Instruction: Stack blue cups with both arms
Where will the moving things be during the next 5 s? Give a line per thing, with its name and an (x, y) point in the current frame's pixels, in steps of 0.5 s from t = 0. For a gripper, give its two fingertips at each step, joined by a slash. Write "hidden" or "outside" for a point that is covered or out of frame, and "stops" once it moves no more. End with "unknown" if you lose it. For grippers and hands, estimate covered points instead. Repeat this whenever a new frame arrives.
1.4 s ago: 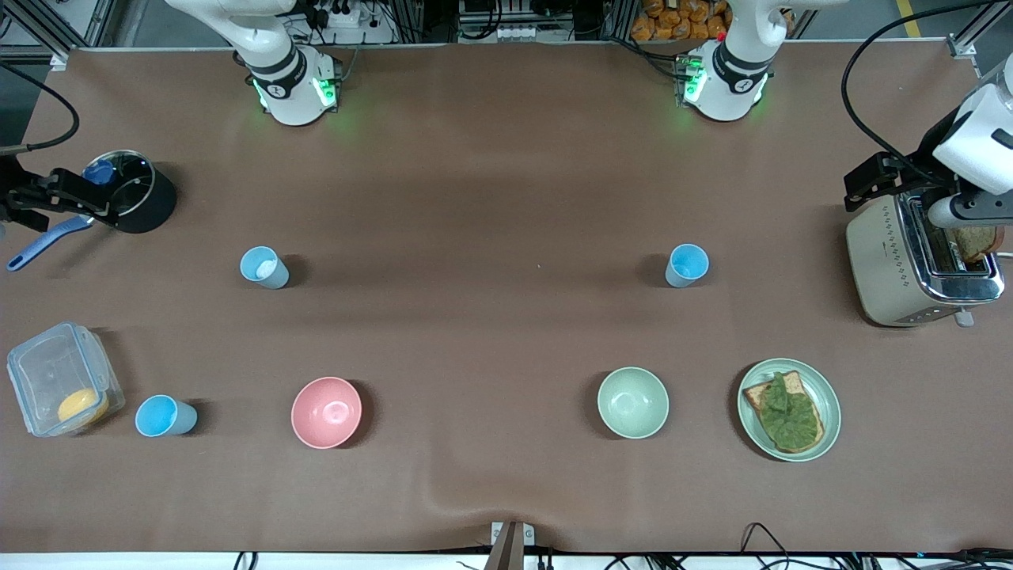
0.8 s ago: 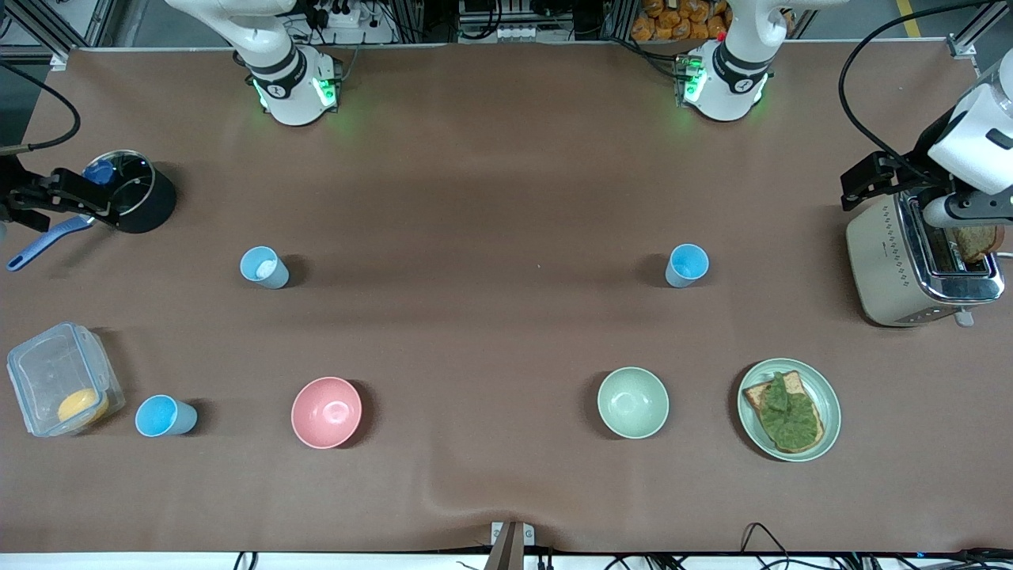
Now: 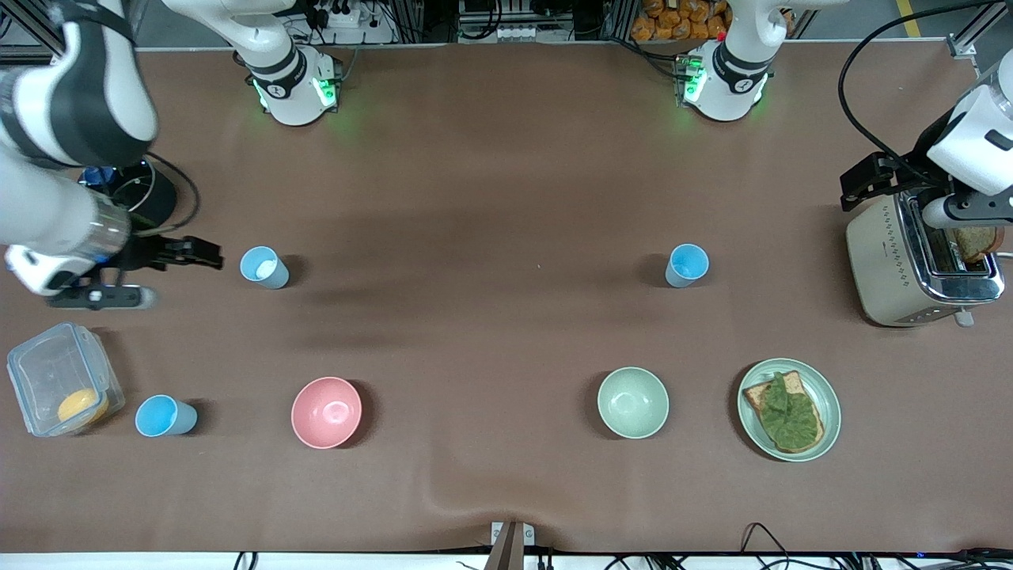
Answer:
blue cup with white inside: (264, 268) (265, 268) (265, 269) (266, 269) (267, 270) (268, 271) (265, 271) (358, 272) hidden hidden (472, 249)
robot's right gripper: (164, 265)/(216, 263) (230, 274)/(275, 274) (261, 258)/(303, 260) (262, 258)/(303, 261) (265, 258)/(305, 262) (280, 262)/(291, 263) (268, 262)/(269, 262) (362, 261)/(364, 261) (477, 247)/(479, 248) (485, 248)/(487, 249) (460, 258)/(488, 269)

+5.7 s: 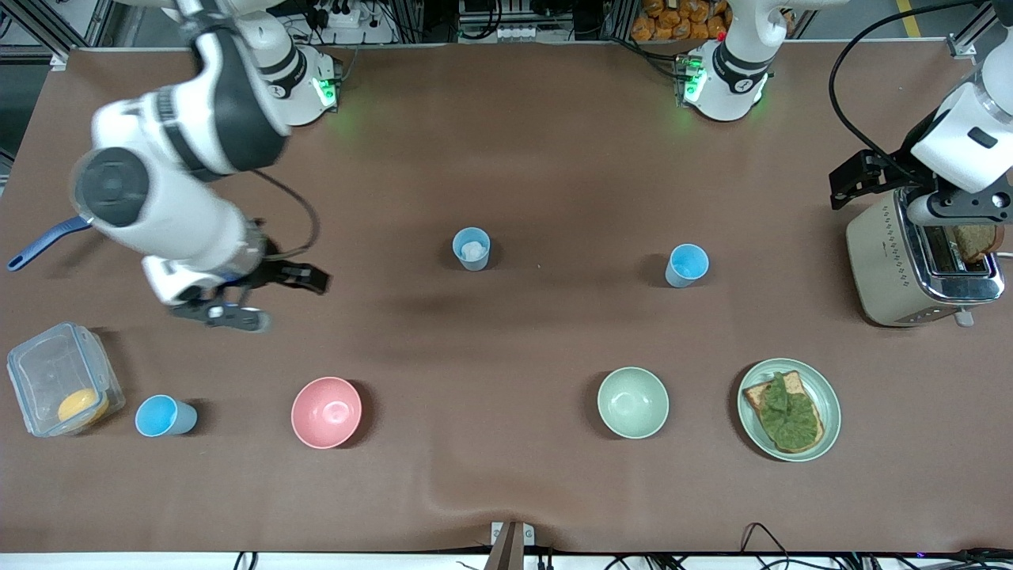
robot's left gripper: (836, 204)/(906, 203) (837, 204)/(907, 203) (837, 204)/(907, 203) (837, 204)/(907, 203) (838, 204)/(908, 203) (830, 213)/(898, 213) (799, 245)/(860, 246) (764, 265)/(819, 267) (721, 284)/(772, 285) (671, 290)/(717, 289) (656, 277)/(700, 277)
robot's right gripper: (268, 279)/(319, 288) (143, 228)/(200, 228) (89, 214)/(153, 214) (90, 249)/(152, 249) (99, 244)/(161, 243) stops

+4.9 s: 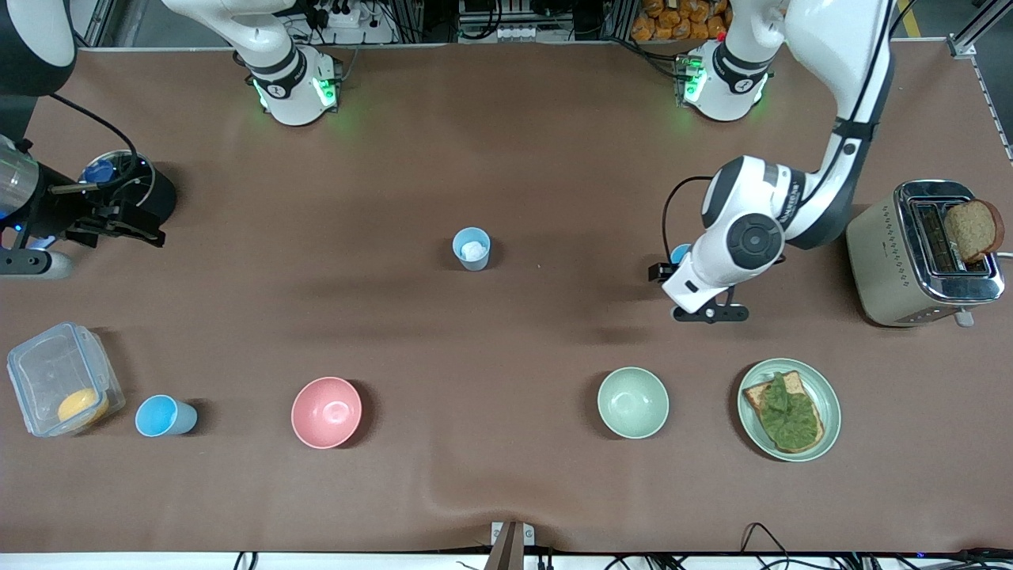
robot's left gripper: (659, 279)/(704, 278) (655, 277)/(698, 277) (648, 275)/(691, 274) (653, 273)/(697, 271) (661, 271)/(705, 269) (652, 264)/(695, 263) (649, 264)/(691, 264) (643, 263)/(685, 264) (650, 264)/(675, 265) (665, 266)/(667, 266) (667, 271)/(668, 271)

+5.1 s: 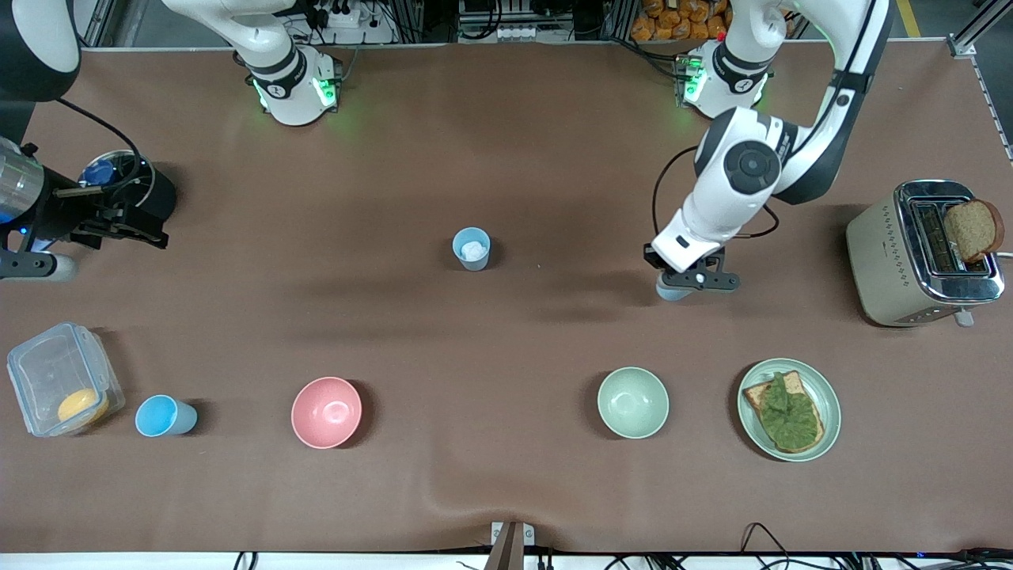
plain blue cup: (677, 280) (643, 268) (620, 225) (564, 206) (515, 210) (491, 221) (483, 232) (477, 234) stops
robot's left gripper: (663, 273)/(665, 273) (627, 253)/(628, 254) (602, 203)/(604, 203) (537, 186)/(539, 187) (489, 193)/(491, 194) (468, 210)/(470, 210) (462, 221)/(463, 221) (454, 224)/(456, 224) stops

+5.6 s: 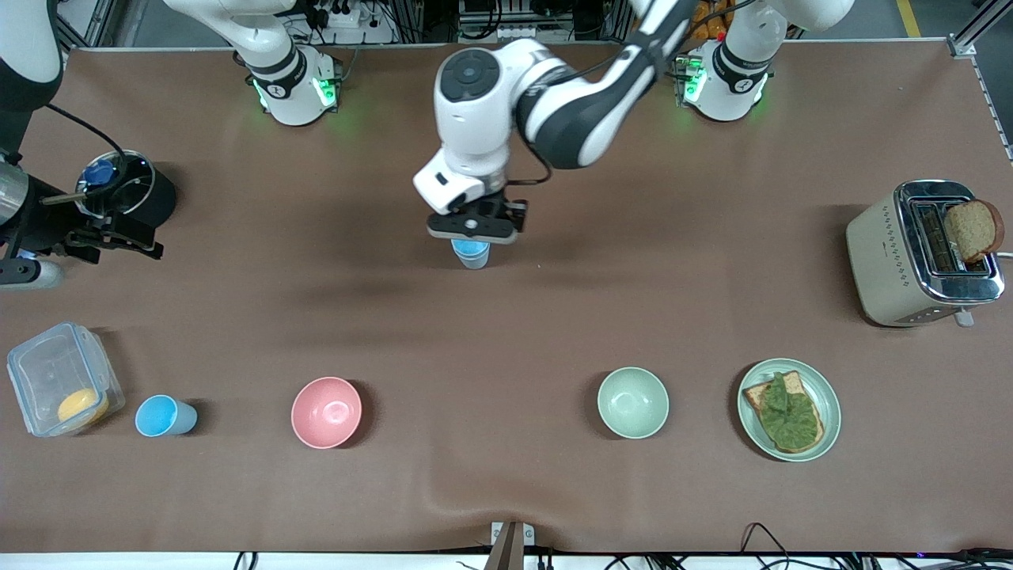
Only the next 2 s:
robot's left gripper: (462, 233)/(500, 237) (590, 255)/(648, 262) (762, 212)/(824, 212) (849, 178)/(916, 175) (866, 176)/(936, 173)

